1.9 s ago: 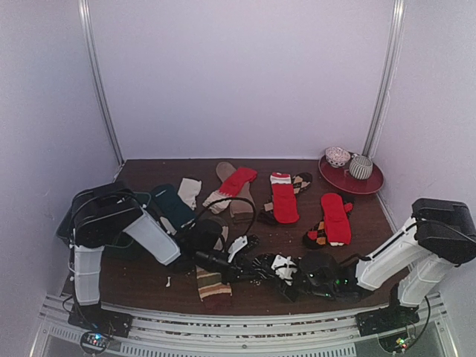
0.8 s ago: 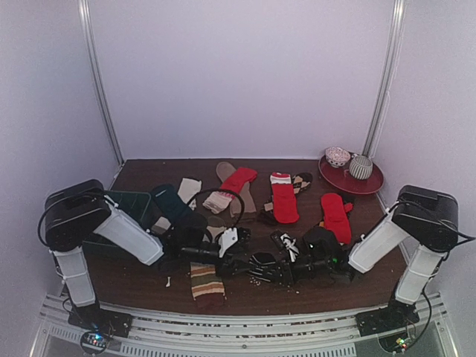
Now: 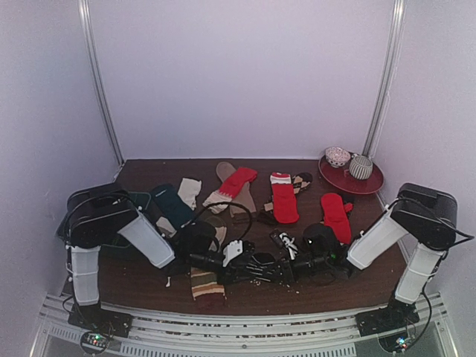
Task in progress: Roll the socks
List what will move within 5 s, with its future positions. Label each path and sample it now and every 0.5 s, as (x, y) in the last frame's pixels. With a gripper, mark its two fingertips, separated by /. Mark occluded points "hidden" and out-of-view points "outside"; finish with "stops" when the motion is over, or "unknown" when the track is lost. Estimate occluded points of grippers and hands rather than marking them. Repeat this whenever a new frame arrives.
black sock with white stripes: (263, 267) (263, 267) (262, 267) (261, 266) (260, 266) (253, 264) (252, 265) (253, 267) (253, 267) (254, 267) (258, 266)
left gripper: (260, 278)/(260, 263) (261, 275)/(261, 266) (261, 275)/(261, 267) (261, 274)/(262, 268) (260, 273)/(261, 268) (250, 278)/(256, 265) (251, 279)/(255, 264) (253, 280)/(255, 263) (252, 278)/(254, 263) (255, 275)/(256, 264) (261, 271)/(261, 265)
right gripper: (265, 277)/(266, 268) (266, 277)/(266, 268) (264, 280)/(265, 269) (263, 283)/(263, 270) (260, 281)/(261, 269) (258, 278)/(258, 268) (258, 277)/(258, 268) (260, 276)/(259, 268) (260, 276)/(259, 268) (264, 276)/(263, 268) (274, 271)/(274, 265)

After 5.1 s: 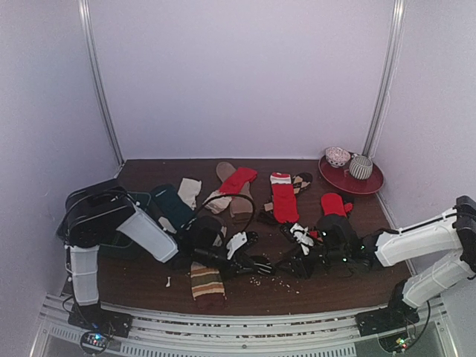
left gripper: (261, 271)/(262, 265) (262, 270)/(262, 264) (262, 270)/(263, 264) (262, 270)/(263, 264) (257, 270)/(260, 263) (253, 270)/(258, 261) (248, 270)/(255, 260) (255, 269)/(258, 262) (256, 269)/(259, 263) (257, 267)/(259, 262) (256, 262)/(257, 257)
right gripper: (276, 268)/(276, 263) (267, 273)/(269, 260) (263, 276)/(266, 261) (265, 275)/(266, 265) (265, 274)/(266, 265) (265, 273)/(266, 265) (265, 272)/(266, 264) (266, 271)/(266, 264) (266, 271)/(266, 264) (266, 271)/(266, 264) (270, 263)/(270, 257)

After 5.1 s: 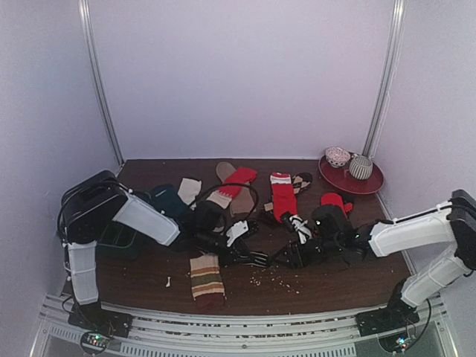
black sock with white stripes: (255, 259) (227, 216) (170, 186) (141, 190) (138, 205) (137, 207) (137, 209) (137, 212) stops
left gripper: (256, 262)/(257, 257) (228, 218)/(228, 212) (172, 188)/(170, 183) (144, 193)/(142, 188) (140, 210)/(137, 205) (138, 214)/(135, 209) (139, 214)/(135, 211) (141, 215)/(134, 213) (143, 213)/(134, 211) (145, 205)/(134, 205) (162, 208)/(151, 208)
right gripper: (271, 262)/(271, 257) (282, 252)/(282, 248) (282, 253)/(282, 249) (280, 258)/(280, 254) stops

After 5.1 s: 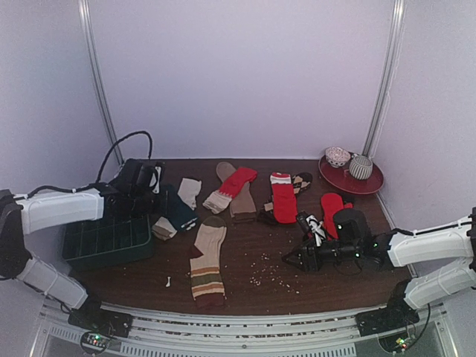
beige sock with striped cuff: (208, 263) (208, 263) (208, 263) (208, 263) (208, 263) (208, 263) (210, 256) (212, 252) stops
left gripper: (167, 210)/(156, 210) (167, 238)/(159, 236) (148, 239)/(142, 236) (161, 221)/(158, 209) (181, 241)/(182, 232) (179, 245)/(181, 236) (193, 266)/(193, 253) (205, 285)/(205, 277) (210, 292)/(210, 286) stops
right gripper: (282, 260)/(282, 257) (285, 258)/(286, 255) (283, 262)/(283, 259) (246, 293)/(246, 289) (217, 316)/(218, 309) (213, 315)/(214, 300) (213, 294)/(215, 286) (216, 289)/(216, 283) stops

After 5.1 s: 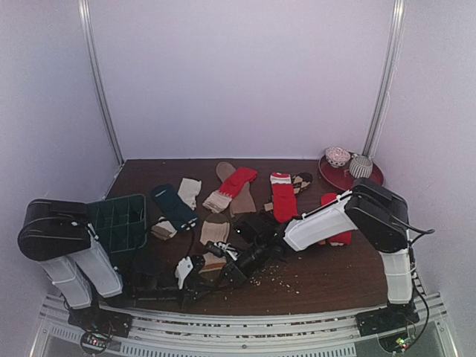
left gripper: (213, 291)/(213, 285) (214, 290)/(213, 284) (218, 286)/(217, 282) (219, 286)/(218, 281) (218, 288)/(215, 283) (215, 288)/(214, 282) (223, 281)/(220, 275) (220, 285)/(217, 279) (219, 285)/(216, 280) (219, 284)/(216, 280) (214, 283)/(213, 279)
right gripper: (216, 288)/(216, 283) (225, 290)/(224, 280) (229, 296)/(227, 281) (227, 291)/(225, 277) (229, 278)/(227, 272) (230, 280)/(228, 275) (231, 280)/(229, 275) (230, 281)/(228, 276) (229, 281)/(227, 276) (228, 283)/(226, 277) (243, 288)/(240, 280)

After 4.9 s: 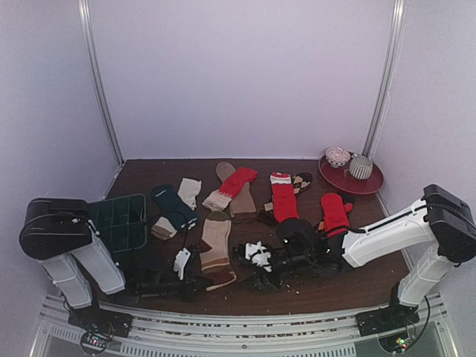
beige sock with striped cuff: (216, 250) (216, 250) (216, 250) (215, 251) (224, 259) stops
left gripper: (214, 283)/(213, 279) (215, 283)/(213, 279) (215, 283)/(213, 279) (214, 284)/(213, 280) (203, 287)/(207, 281) (215, 304)/(215, 292) (222, 303)/(221, 287) (224, 298)/(223, 288) (224, 294)/(223, 289) (221, 295)/(220, 289) (219, 294)/(218, 289)
right gripper: (244, 287)/(241, 280) (231, 291)/(229, 278) (224, 289)/(223, 276) (225, 284)/(223, 277) (231, 295)/(229, 290) (229, 297)/(226, 293) (232, 296)/(229, 292) (237, 295)/(235, 290) (239, 294)/(237, 287) (232, 293)/(230, 281) (231, 295)/(227, 283)

